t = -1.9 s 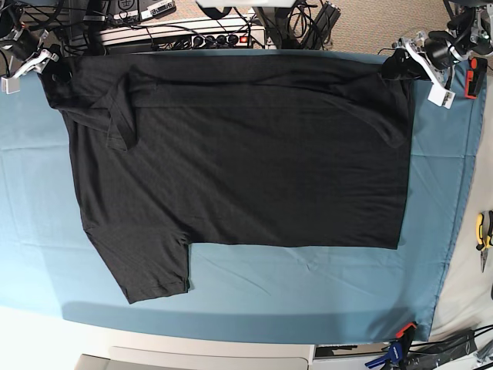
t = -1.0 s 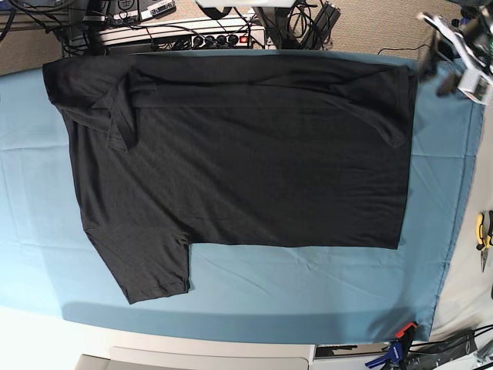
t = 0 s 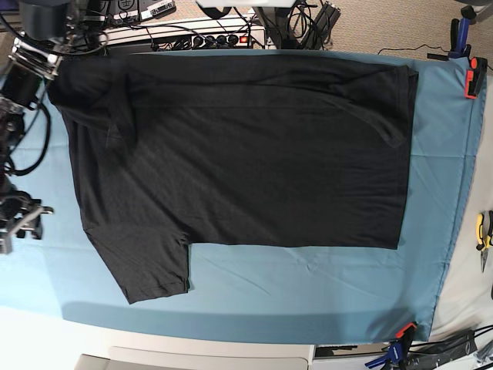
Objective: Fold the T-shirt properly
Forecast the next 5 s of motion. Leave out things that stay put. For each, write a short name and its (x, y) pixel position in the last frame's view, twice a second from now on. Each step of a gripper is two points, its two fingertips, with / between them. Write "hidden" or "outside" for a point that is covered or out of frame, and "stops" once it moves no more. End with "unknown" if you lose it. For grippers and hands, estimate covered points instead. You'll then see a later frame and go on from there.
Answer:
robot's left gripper: outside (479, 227)/(462, 221) (468, 221)/(451, 216) (448, 218)/(432, 215) (423, 242)/(411, 246) (414, 249)/(405, 255) (410, 228)/(399, 231) (410, 231)/(399, 235) (400, 233)/(389, 236) (403, 230)/(392, 233) (404, 230)/(394, 234)
robot's right gripper: (45, 229)/(30, 229) (63, 220)/(48, 218) (65, 215)/(50, 214) (65, 214)/(51, 213) (65, 213)/(51, 212) (67, 212)/(53, 210) (69, 212)/(54, 211) (76, 210)/(61, 210) (75, 236)/(60, 235) (81, 248)/(67, 245) (97, 250)/(83, 248)

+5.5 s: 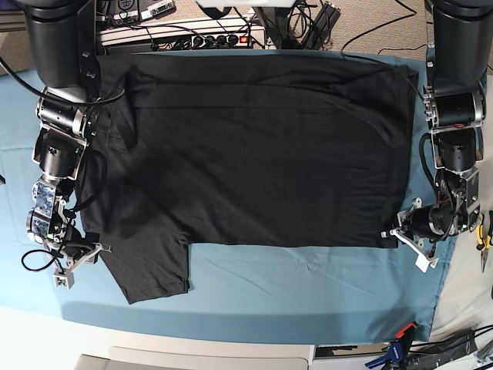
black T-shirt: (229, 157) (229, 157) (229, 157) (229, 157) (229, 157) (230, 157) (230, 157) (229, 155) (228, 150) (226, 136) (225, 128)
robot's left gripper: (390, 230)/(389, 230) (389, 231)/(388, 231) (389, 230)/(388, 231) (388, 230)/(387, 230) (387, 230)/(386, 230) (387, 230)/(386, 230) (386, 229)/(385, 229) (400, 235)/(399, 236) (412, 229)/(412, 230) (418, 199)/(417, 199) (432, 194)/(432, 194)
robot's right gripper: (99, 251)/(85, 249) (92, 257)/(74, 253) (97, 243)/(80, 237) (98, 233)/(84, 225) (109, 237)/(95, 229) (103, 232)/(102, 232) (108, 234)/(106, 234) (86, 228)/(85, 228) (86, 200)/(85, 199) (74, 180)/(73, 180) (71, 172)/(69, 172)

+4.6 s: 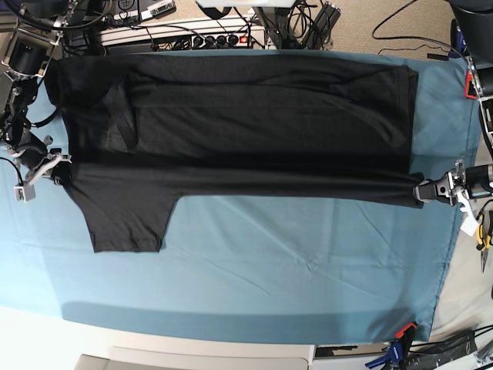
black T-shirt: (226, 133) (225, 127) (222, 119) (220, 117) stops
robot's left gripper: (420, 198)/(420, 198) (430, 184)/(429, 184) (422, 164)/(421, 164) (418, 150)/(417, 150) (413, 141)/(412, 140) (430, 156)/(419, 154) (454, 190)/(444, 189) stops
robot's right gripper: (72, 177)/(71, 176) (71, 171)/(70, 171) (64, 157)/(63, 157) (64, 152)/(63, 152) (63, 150)/(62, 150) (67, 165)/(53, 165) (97, 215)/(83, 208) (88, 213)/(74, 204) (109, 217)/(96, 209) (109, 216)/(108, 215) (117, 202)/(117, 202)

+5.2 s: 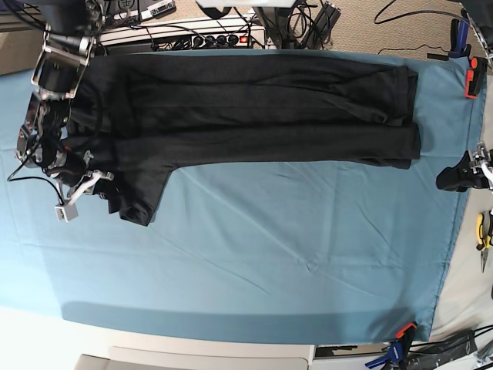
robot's left gripper: (453, 190)/(443, 188) (453, 190)/(443, 188) (453, 190)/(443, 188) (453, 190)/(443, 188) (453, 190)/(443, 188) (453, 190)/(443, 188) (452, 187)/(442, 186) (452, 187)/(442, 186) (450, 170)/(440, 170) (442, 117)/(432, 118) (423, 123)/(415, 125)
robot's right gripper: (120, 189)/(119, 189) (139, 144)/(138, 145) (150, 94)/(150, 94) (129, 88)/(128, 88) (123, 78)/(122, 79) (105, 75)/(104, 76) (98, 75)/(97, 75) (135, 69)/(123, 83) (181, 108)/(167, 119) (186, 122)/(170, 132) (182, 137)/(165, 147)

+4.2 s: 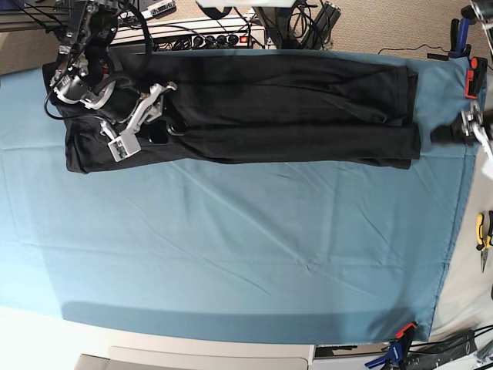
black T-shirt: (231, 109) (231, 109) (231, 109) (231, 109) (230, 109) (226, 109) (206, 109) (182, 109) (185, 109) (200, 110) (216, 110)
robot's left gripper: (446, 141)/(436, 142) (436, 119)/(427, 120) (417, 125)/(409, 127) (387, 133)/(378, 133) (382, 130)/(381, 130) (369, 119)/(368, 118) (309, 105)/(308, 103) (241, 125)/(239, 123) (293, 125)/(291, 123) (354, 129)/(353, 126) (370, 145)/(368, 143)
robot's right gripper: (186, 122)/(169, 132) (186, 124)/(170, 134) (181, 139)/(164, 148) (177, 137)/(159, 146) (101, 147)/(84, 146) (23, 131)/(8, 124) (27, 124)/(12, 117) (28, 123)/(13, 116) stops

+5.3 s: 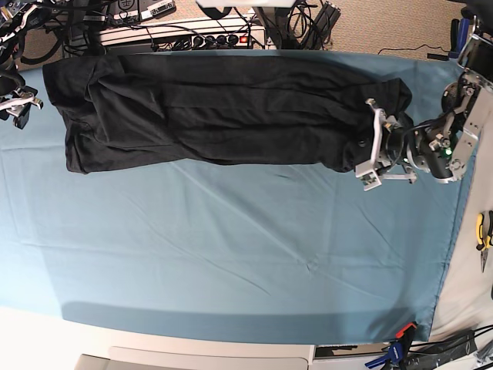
black T-shirt: (221, 110) (210, 110) (198, 110) (188, 110) (184, 109) (181, 109) (179, 109) stops
robot's left gripper: (360, 143)/(358, 141) (325, 142)/(323, 139) (297, 146)/(295, 143) (262, 143)/(261, 140) (253, 137)/(252, 134) (240, 133)/(239, 131) (228, 137)/(221, 125) (195, 140)/(188, 129) (232, 193)/(231, 192) (310, 167)/(310, 167) (280, 133)/(280, 133)
robot's right gripper: (29, 120)/(14, 113) (29, 119)/(14, 113) (29, 119)/(14, 112) (31, 116)/(16, 109) (52, 122)/(35, 118) stops

